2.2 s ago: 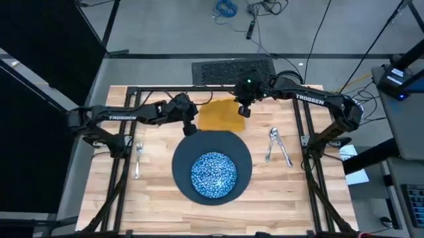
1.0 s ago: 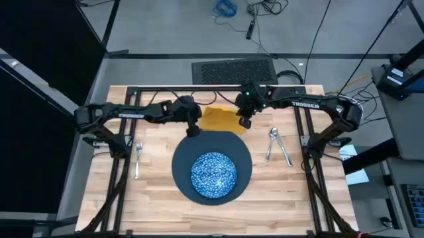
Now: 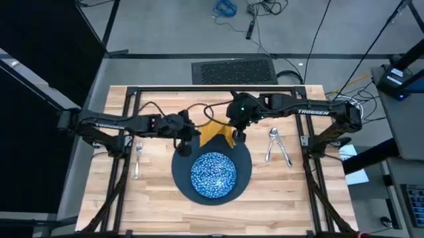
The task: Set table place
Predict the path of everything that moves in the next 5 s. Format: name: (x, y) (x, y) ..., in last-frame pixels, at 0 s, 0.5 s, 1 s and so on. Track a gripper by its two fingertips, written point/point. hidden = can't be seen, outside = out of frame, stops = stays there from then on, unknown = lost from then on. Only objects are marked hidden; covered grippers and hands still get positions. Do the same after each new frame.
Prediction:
yellow cloth napkin: (216, 132) (218, 131) (220, 130) (221, 129) (221, 129) (221, 129) (220, 126) (212, 122) (213, 128) (211, 130) (211, 125)
left gripper: (200, 134)/(200, 132) (208, 134)/(207, 132) (216, 134)/(214, 132) (220, 135)/(217, 132) (218, 137)/(213, 133) (216, 139)/(209, 134) (212, 134)/(209, 131) (202, 119)/(200, 116) (200, 126)/(197, 124) (196, 126)/(194, 124) (195, 121)/(192, 118)
right gripper: (229, 126)/(229, 123) (230, 123)/(230, 120) (231, 121)/(231, 118) (231, 119)/(231, 116) (232, 119)/(232, 116) (232, 119)/(232, 116) (231, 116)/(231, 114) (225, 117)/(225, 115) (228, 119)/(228, 117) (227, 119)/(227, 116) (226, 107)/(226, 105)

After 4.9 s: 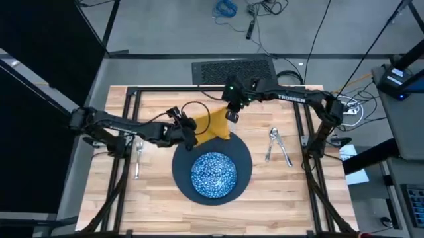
right gripper: (226, 109)/(226, 106) (224, 100)/(224, 97) (225, 110)/(225, 108) (226, 117)/(226, 114) (228, 118)/(228, 114) (229, 120)/(229, 114) (232, 118)/(231, 109) stops

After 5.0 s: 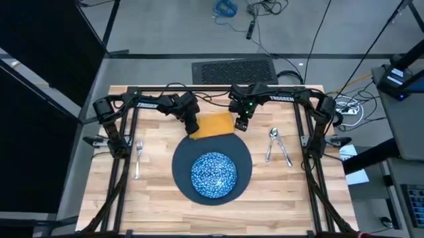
yellow cloth napkin: (211, 125) (208, 125) (188, 132) (178, 146) (174, 156) (171, 165) (168, 173) stops
left gripper: (196, 120)/(197, 117) (192, 118)/(193, 116) (178, 125)/(179, 122) (171, 141)/(173, 138) (169, 153)/(171, 150) (168, 165)/(170, 162) (166, 174)/(168, 171) (165, 174)/(169, 167) (164, 170)/(172, 162) (158, 159)/(163, 152) (156, 170)/(162, 163)
right gripper: (233, 118)/(231, 108) (232, 115)/(231, 105) (229, 118)/(228, 109) (229, 122)/(228, 113) (228, 123)/(228, 114) stops

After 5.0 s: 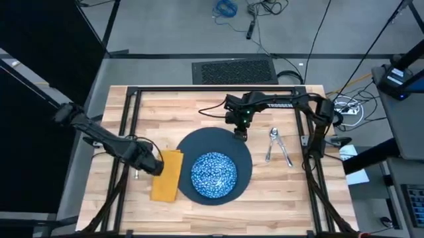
left gripper: (156, 170)/(162, 163) (146, 171)/(154, 160) (142, 171)/(150, 160) (142, 173)/(148, 165) (143, 173)/(146, 168) (144, 174)/(146, 171) (150, 175)/(151, 172) (155, 177)/(157, 174) (160, 178)/(161, 175) (162, 176)/(163, 173) (163, 172)/(164, 169)
right gripper: (229, 126)/(229, 116) (229, 127)/(228, 118) (228, 129)/(227, 120) (227, 130)/(227, 121) (227, 131)/(227, 121) (227, 131)/(226, 122) (227, 133)/(226, 123) stops

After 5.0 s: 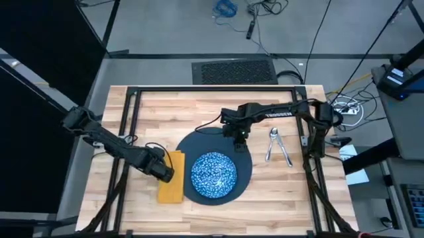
left gripper: (163, 172)/(164, 169) (162, 171)/(163, 169) (163, 173)/(164, 170) (162, 173)/(164, 170) (161, 174)/(162, 171) (160, 176)/(161, 173) (160, 177)/(161, 174) stops

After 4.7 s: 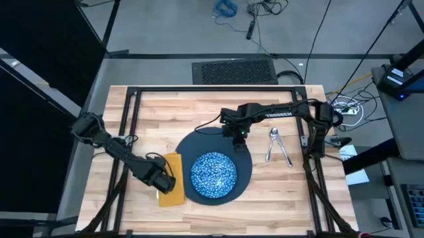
yellow cloth napkin: (170, 180) (170, 179) (166, 178) (162, 177) (159, 175) (158, 172) (158, 170) (159, 169) (160, 168) stops
silver fork: (158, 179) (157, 180) (154, 177) (152, 175) (151, 173) hidden hidden hidden hidden hidden hidden
left gripper: (160, 180)/(162, 177) (158, 179)/(160, 177) (156, 178)/(159, 175) (154, 176)/(157, 173) (154, 175)/(157, 172) (156, 174)/(160, 170) (158, 173)/(162, 169) (158, 174)/(162, 170) (156, 175)/(160, 171) (156, 176)/(160, 171) (157, 174)/(162, 168)
right gripper: (226, 136)/(225, 127) (225, 136)/(225, 127) (222, 138)/(221, 128) (220, 139)/(218, 130) (211, 143)/(209, 135) (195, 149)/(193, 144) (182, 156)/(180, 153) (177, 161)/(175, 159) (177, 161)/(175, 159) (180, 157)/(178, 154) (190, 143)/(188, 138)

